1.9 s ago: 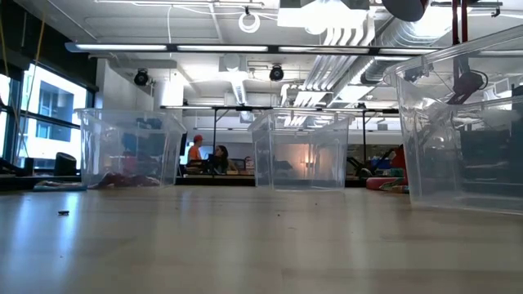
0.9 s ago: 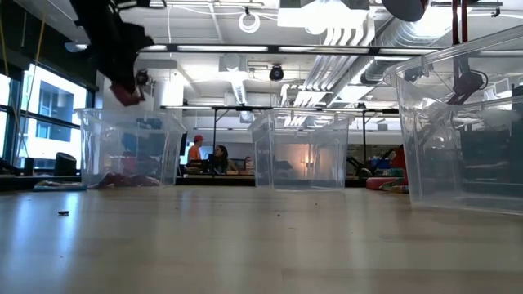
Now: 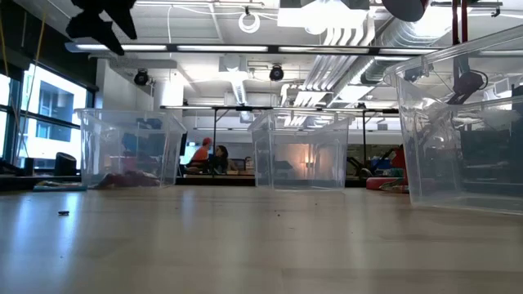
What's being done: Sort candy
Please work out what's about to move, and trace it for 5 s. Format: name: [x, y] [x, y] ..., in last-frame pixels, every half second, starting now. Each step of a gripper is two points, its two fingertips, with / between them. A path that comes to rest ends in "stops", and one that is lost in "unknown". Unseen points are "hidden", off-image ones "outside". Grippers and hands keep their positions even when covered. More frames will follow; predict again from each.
blue and red candy packet: [60, 186] [60, 186] [60, 186] [61, 186] [63, 187] [66, 187] [69, 188] [150, 140] [231, 93] [289, 91] [310, 159]
robot's left gripper: [123, 54]/[135, 40] [87, 55]/[93, 44] [20, 132]/[32, 136] [67, 144]/[76, 150] [50, 173]/[53, 184] [63, 183]/[65, 189] [72, 190]/[72, 190] [124, 125]/[124, 125] [237, 40]/[237, 40] [279, 68]/[280, 68] [277, 50]/[287, 34]

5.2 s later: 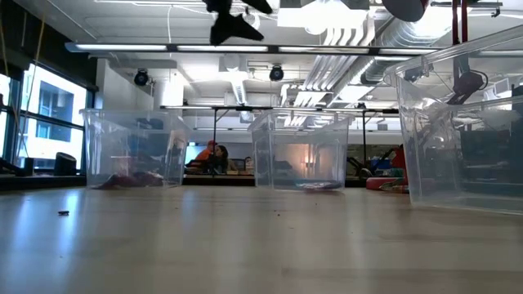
dark green candy packet: hidden hidden hidden hidden hidden hidden [307, 61] [293, 139] [284, 181] stops
clear plastic bin: [476, 128] [476, 128] [476, 128] [474, 128] [467, 129] stops
robot's left gripper: [263, 39]/[271, 15] [252, 24]/outside [253, 25]/outside [253, 25]/outside outside outside outside outside outside stops
robot's right gripper: outside outside outside outside outside outside [310, 48]/[311, 48] [300, 88]/[306, 91] [370, 99]/[380, 99] [390, 150]/[405, 149] [397, 191]/[412, 188]

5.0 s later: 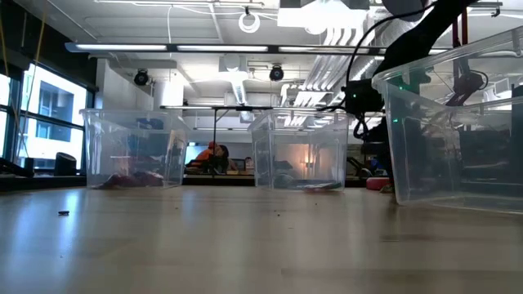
blue and red candy packet: [320, 186] [319, 186] [319, 186] [319, 186] [319, 186] [319, 186] [319, 186] [319, 186] [316, 176] [293, 187] [293, 187]
dark green candy packet: [284, 181] [283, 181] [283, 181] [283, 181] [284, 182] [285, 183] [285, 183] [285, 183] [284, 180] [259, 184] [259, 184]
green and yellow candy packet: [397, 188] [411, 180] [360, 177] [308, 174] [289, 173] [292, 174] [292, 174] [293, 174] [288, 171] [261, 174] [261, 174]
clear plastic bin: [300, 149] [301, 149] [301, 149] [301, 149] [301, 149] [301, 149] [301, 149] [301, 149] [292, 145] [280, 149] [280, 149]
clear plastic bin: [465, 129] [465, 129] [465, 129] [465, 129] [465, 129] [465, 129] [465, 129] [452, 131] [452, 131] [452, 131] [438, 133]
robot's left gripper: outside outside outside outside outside outside outside [273, 119]/[283, 112] [254, 122]/[254, 122] [231, 103]/[231, 103] [235, 67]/[235, 67]
robot's right gripper: [397, 191]/[412, 188] [410, 178]/[411, 178] [353, 87]/[353, 87] [298, 76]/[300, 78] [294, 46]/[303, 57] [386, 51]/[386, 52] [435, 110]/[435, 110] [408, 94]/[408, 94] [407, 84]/[407, 84] [406, 84]/[406, 84] [439, 103]/[439, 103]

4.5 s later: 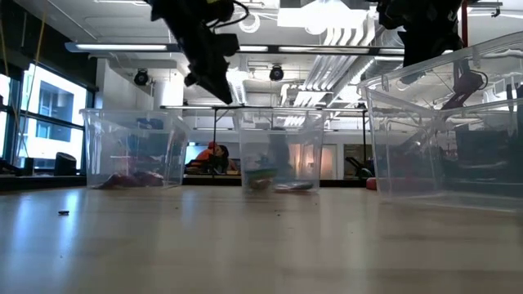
blue and red candy packet: [293, 187] [293, 187] [293, 187] [291, 185] [277, 181] [264, 187] stops
dark green candy packet: [259, 184] [259, 184] [258, 184] [256, 183] [242, 182] [230, 184] stops
green and yellow candy packet: [261, 174] [261, 174] [261, 174] [259, 173] [245, 172] [233, 174] stops
clear plastic bin: [280, 149] [280, 149] [280, 149] [276, 148] [260, 146] [253, 149] stops
clear plastic bin: [452, 131] [438, 133] [424, 136] [415, 138] [415, 138] [410, 139] [398, 140] [386, 141] stops
robot's left gripper: [231, 103]/[231, 103] [235, 67]/[235, 67] [268, 93]/[268, 93] [255, 119]/[255, 119] [228, 115]/[228, 115] [214, 73]/[214, 73] outside [124, 4]/[124, 4] outside outside outside
robot's right gripper: [406, 84]/[406, 84] [439, 103]/[439, 103] [387, 126]/[387, 126] [339, 105]/[339, 105] [328, 100]/[328, 100] [358, 105]/[358, 105] [332, 127]/[332, 127] [336, 90]/[336, 90] [345, 83]/[345, 83] [346, 84]/[346, 84] [350, 86]/[350, 86]

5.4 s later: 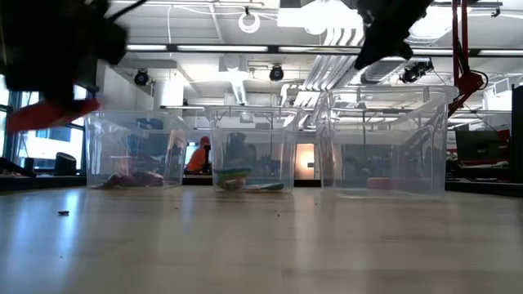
red candy packet: [51, 115] [263, 24] [353, 73] [371, 186] stops
robot's left gripper: [76, 125]/[77, 123] [272, 19]/[273, 17] [350, 65]/[357, 59] [337, 39]/[344, 12] [253, 10]/outside [222, 47]/[228, 22] [222, 47]/[227, 23] [225, 46]/[231, 23] outside outside outside
robot's right gripper: [357, 70]/[357, 70] [357, 21]/[357, 21] [353, 12]/[353, 12] outside/[357, 0] outside outside outside outside outside [367, 58]/[371, 60] [349, 84]/[361, 86]

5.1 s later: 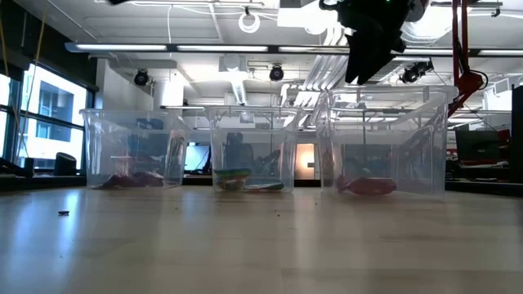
red candy packet: hidden hidden hidden hidden [42, 122] [212, 68] [325, 42] [355, 56] [353, 162] [346, 179] [346, 179]
robot's left gripper: outside outside outside outside [87, 120]/[90, 118] outside [354, 39]/[355, 35] [360, 54]/[369, 39] [356, 61]/[371, 32] [295, 14]/outside [33, 123]/[9, 103]
robot's right gripper: [349, 83]/[360, 84] [349, 82]/[359, 85] [350, 85]/[360, 87] [350, 85]/[359, 87] [351, 85]/[359, 88] [343, 32]/[354, 45] outside/[348, 9] stops

